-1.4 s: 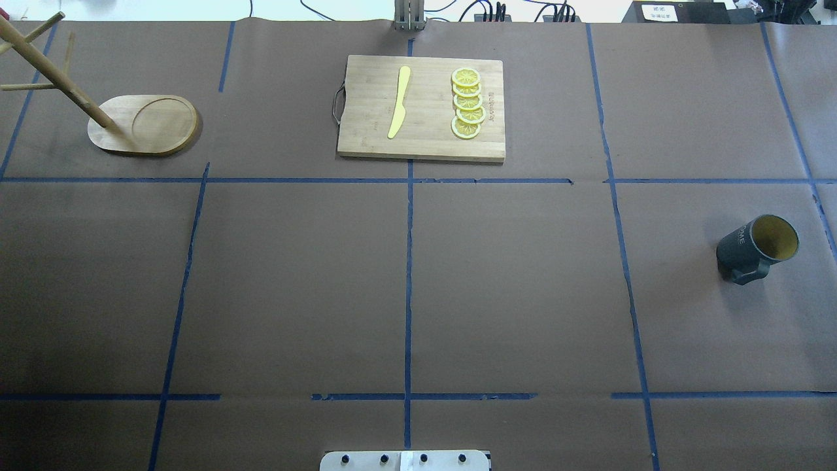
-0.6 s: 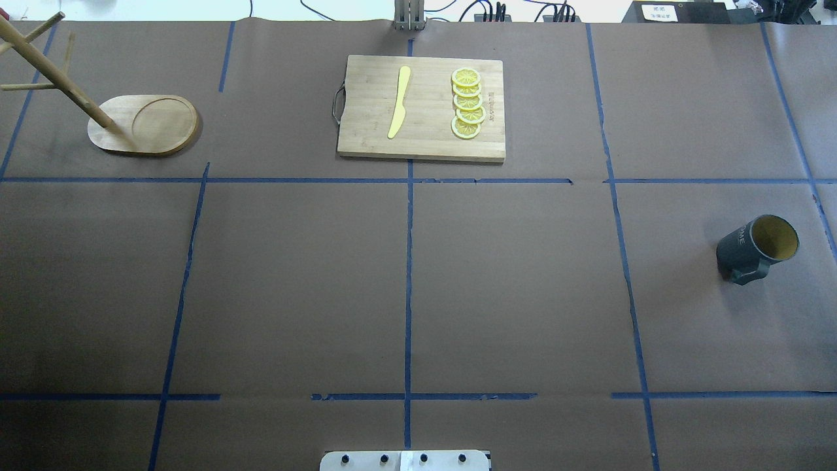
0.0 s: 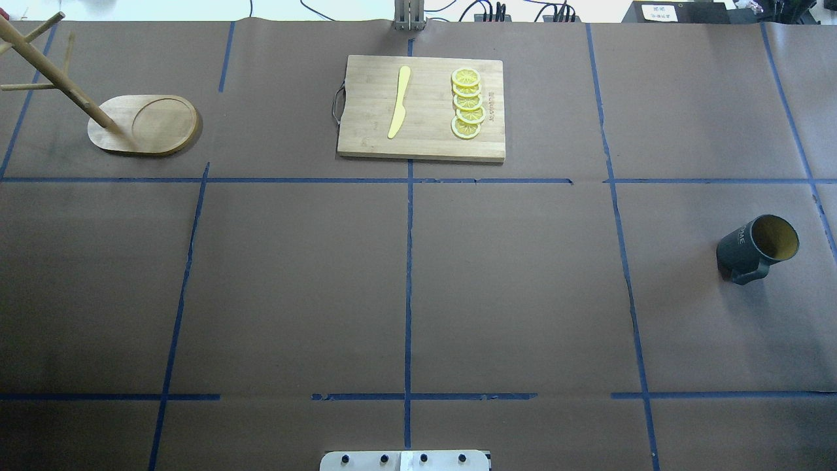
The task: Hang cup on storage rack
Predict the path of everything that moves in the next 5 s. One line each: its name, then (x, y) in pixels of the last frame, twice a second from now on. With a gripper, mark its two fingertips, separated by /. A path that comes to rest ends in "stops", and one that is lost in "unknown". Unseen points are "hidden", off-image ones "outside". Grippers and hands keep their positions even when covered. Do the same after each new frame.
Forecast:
dark teal cup: (757, 249) (757, 249) (757, 249) (757, 249) (757, 249) (757, 249) (750, 243) (732, 224) (673, 194) (599, 192) (524, 213)
robot's right gripper: outside (812, 210)/outside (792, 224)/(828, 198) (783, 237)/(817, 212) (772, 240)/(804, 215) (760, 242)/(790, 219) (764, 234)/(773, 227) (753, 215)/(755, 214) (696, 181)/(698, 180) (607, 176)/(609, 175) (522, 214)/(524, 213)

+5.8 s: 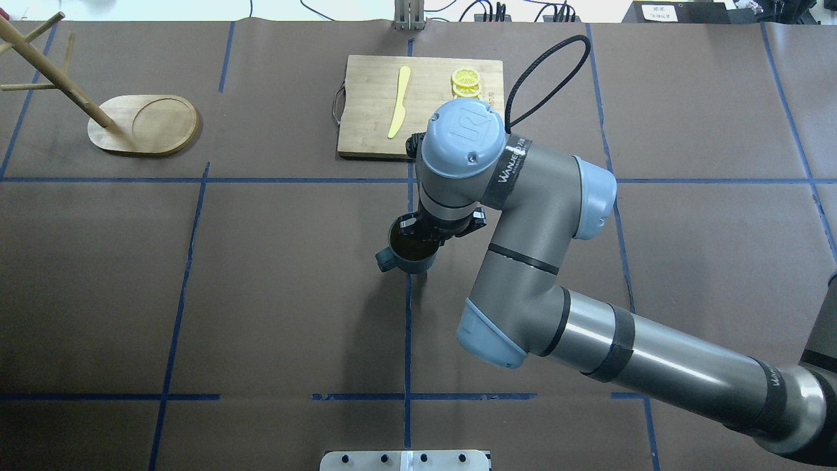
robot's left gripper: outside outside outside outside outside outside outside outside outside/(8, 181) (110, 156)/(121, 206) (244, 196)/(262, 243)
robot's right gripper: (438, 240)/(440, 239) (430, 248)/(432, 248) (418, 250)/(431, 249) (399, 222)/(450, 219) (458, 155)/(513, 150) (612, 120)/(662, 105) (765, 157)/(813, 138) outside outside stops

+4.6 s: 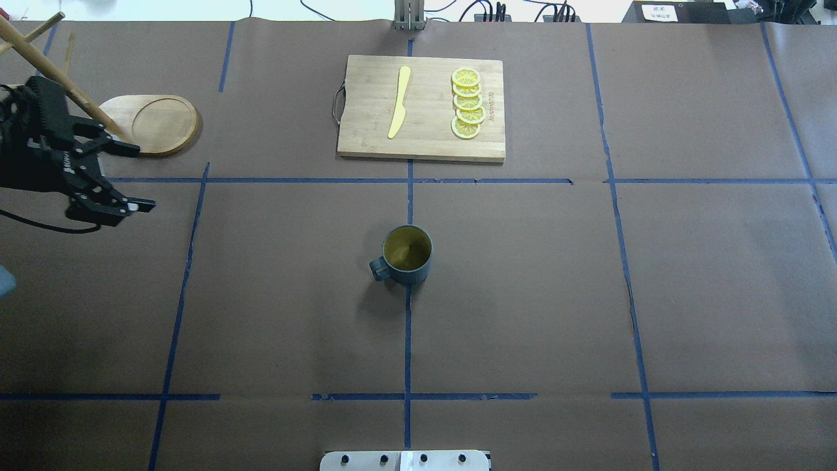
dark teal cup: (404, 255) (404, 255) (404, 255) (404, 255) (405, 255) (410, 253) (401, 231) (374, 175) (347, 119) (278, 49) (189, 2)
robot's left gripper: (140, 157)/(152, 207) (277, 212)/(296, 259) (337, 238)/(356, 283) (358, 252)/(377, 296) (376, 257)/(395, 296) (384, 266)/(394, 285) (389, 266)/(396, 275) (387, 236)/(395, 238) (365, 173)/(370, 166) (289, 53)/(287, 40) outside

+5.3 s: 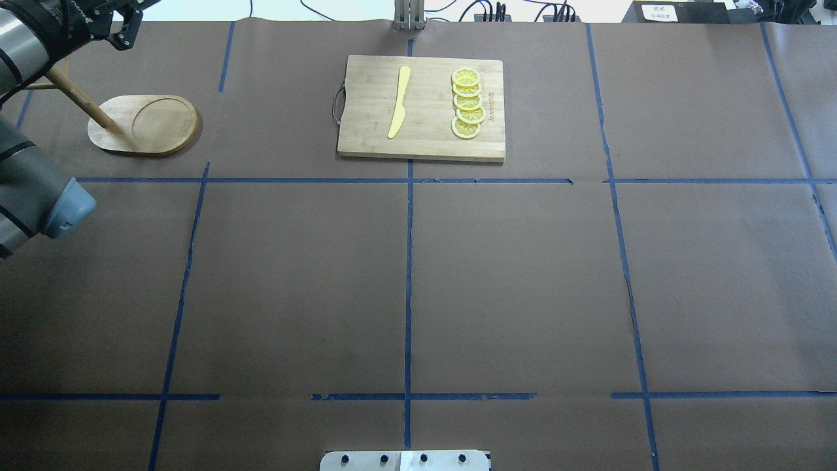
dark teal cup: (136, 0) (115, 6) (99, 13) (83, 22) (73, 29) (68, 32) stops
robot's left gripper: outside outside (99, 10)/outside (87, 21)/(76, 9) (77, 36)/(66, 23) (78, 44)/(63, 27) (81, 64)/(33, 12) (33, 89)/outside outside outside outside/(6, 186)

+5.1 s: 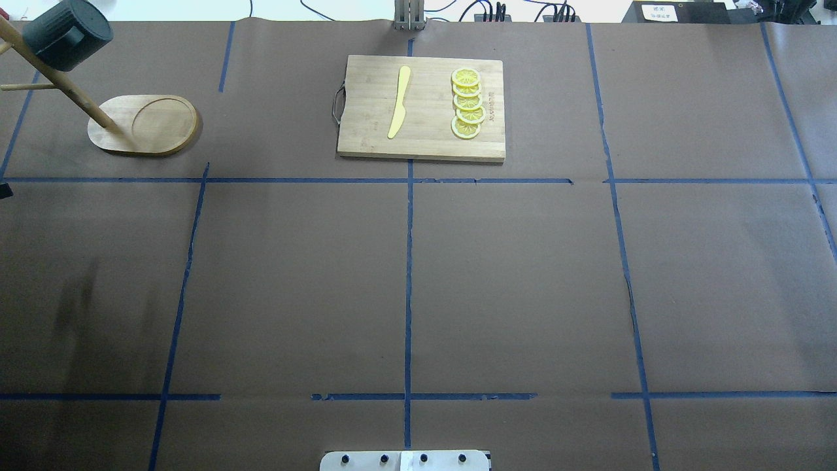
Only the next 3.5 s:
robot's left gripper: outside/(6, 187) outside outside outside outside outside stops

